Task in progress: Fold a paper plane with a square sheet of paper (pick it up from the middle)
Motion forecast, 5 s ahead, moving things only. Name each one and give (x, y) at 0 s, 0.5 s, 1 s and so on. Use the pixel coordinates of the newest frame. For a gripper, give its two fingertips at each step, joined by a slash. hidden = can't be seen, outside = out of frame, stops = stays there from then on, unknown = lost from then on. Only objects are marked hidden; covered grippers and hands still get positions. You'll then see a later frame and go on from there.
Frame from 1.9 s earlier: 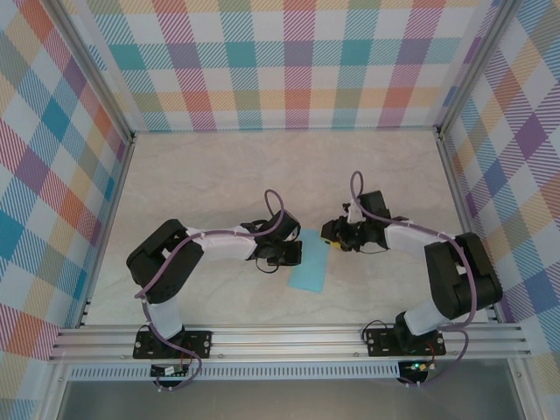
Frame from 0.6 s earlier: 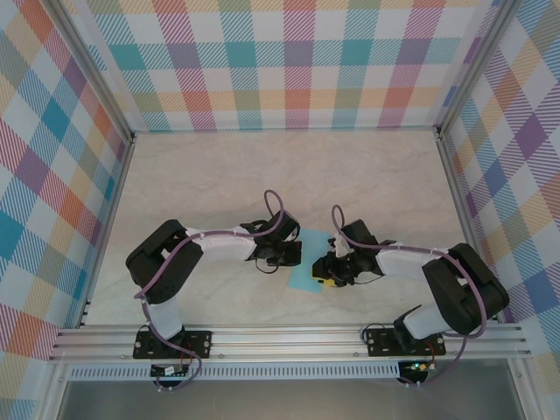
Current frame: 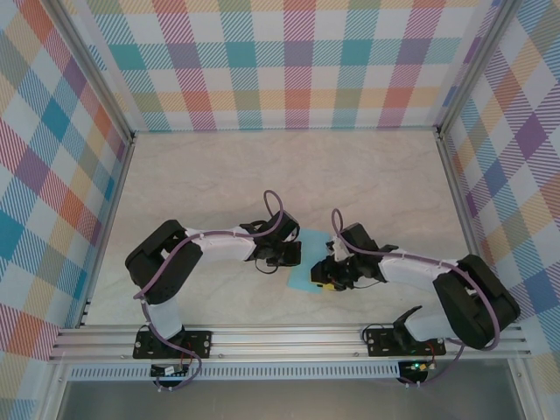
robot's left gripper: (297, 261)/(297, 261) (297, 261)/(297, 261) (297, 261)/(297, 261) (297, 261)/(297, 261) (297, 261)/(297, 261) (296, 262)/(296, 262) (283, 250)/(291, 250) (263, 257)/(273, 255) (268, 256)/(278, 253) (272, 266)/(283, 262) (275, 272)/(286, 268)
robot's right gripper: (310, 281)/(318, 284) (311, 282)/(320, 286) (315, 285)/(323, 289) (309, 280)/(318, 285) (309, 280)/(318, 284) (310, 285)/(319, 289) (318, 257)/(334, 262) (312, 258)/(328, 261) (303, 254)/(319, 257) (311, 252)/(329, 255) (306, 252)/(324, 256)

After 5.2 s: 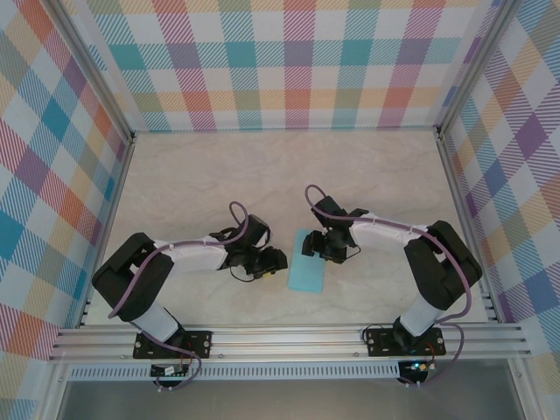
robot's left gripper: (276, 272)/(286, 268) (284, 275)/(294, 272) (288, 274)/(297, 271) (288, 275)/(297, 272) (292, 272)/(299, 270) (300, 262)/(307, 260) (300, 257)/(307, 255) stops
robot's right gripper: (307, 254)/(325, 258) (313, 254)/(331, 259) (313, 255)/(331, 260) (313, 257)/(330, 262) (314, 260)/(331, 265) (320, 263)/(336, 267) (314, 277)/(330, 275) (290, 288)/(306, 276) (289, 285)/(303, 274) (297, 278)/(306, 272) (301, 278)/(308, 274)

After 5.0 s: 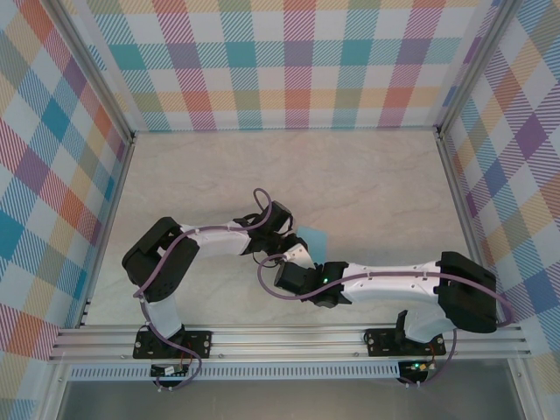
robot's left gripper: (299, 258)/(306, 255) (299, 258)/(306, 255) (294, 255)/(302, 252) (283, 251)/(293, 247) (285, 257)/(294, 255) (291, 265)/(299, 263) stops
robot's right gripper: (301, 278)/(308, 274) (301, 278)/(302, 277) (304, 276)/(304, 276) (310, 271)/(310, 271) (317, 269)/(317, 269) (318, 267)/(318, 266) (318, 265)/(319, 265) (317, 266)/(318, 265) (319, 267)/(320, 266) stops

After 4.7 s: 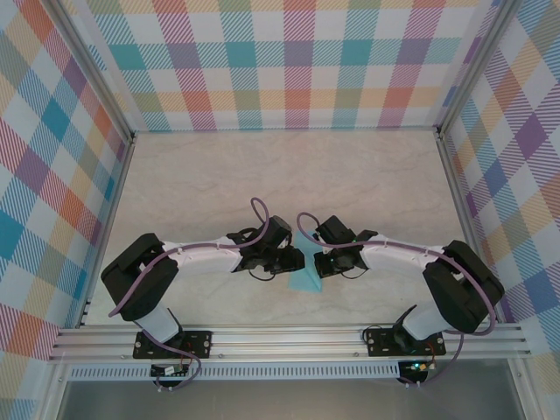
robot's left gripper: (294, 266)/(303, 265) (294, 266)/(302, 265) (294, 268)/(302, 266) (293, 269)/(301, 268) (292, 264)/(300, 263) (292, 264)/(300, 262) (292, 264)/(300, 262) (293, 265)/(300, 264) (297, 263)/(301, 263) (304, 259)/(306, 258) (304, 260)/(308, 258)

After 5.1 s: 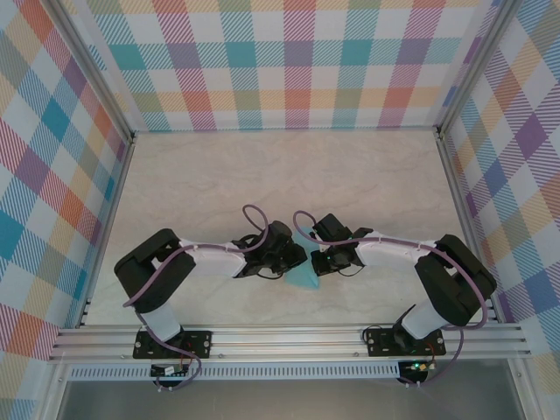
robot's right gripper: (317, 267)/(318, 266) (317, 267)/(318, 266) (317, 267)/(318, 266) (317, 267)/(318, 266) (315, 266)/(317, 266) (315, 261)/(325, 258) (310, 274)/(312, 274) (305, 277)/(308, 277) (308, 279)/(311, 279) (310, 282)/(313, 282) (312, 285)/(316, 286)

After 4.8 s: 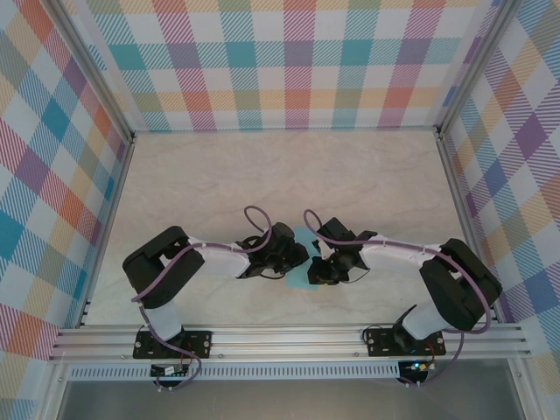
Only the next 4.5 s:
robot's right gripper: (311, 282)/(314, 282) (314, 287)/(318, 287) (308, 280)/(312, 280) (304, 282)/(308, 283) (309, 288)/(313, 288) (315, 291)/(320, 292) (304, 279)/(307, 280) (305, 281)/(307, 281) (313, 285)/(317, 286) (310, 274)/(313, 276)

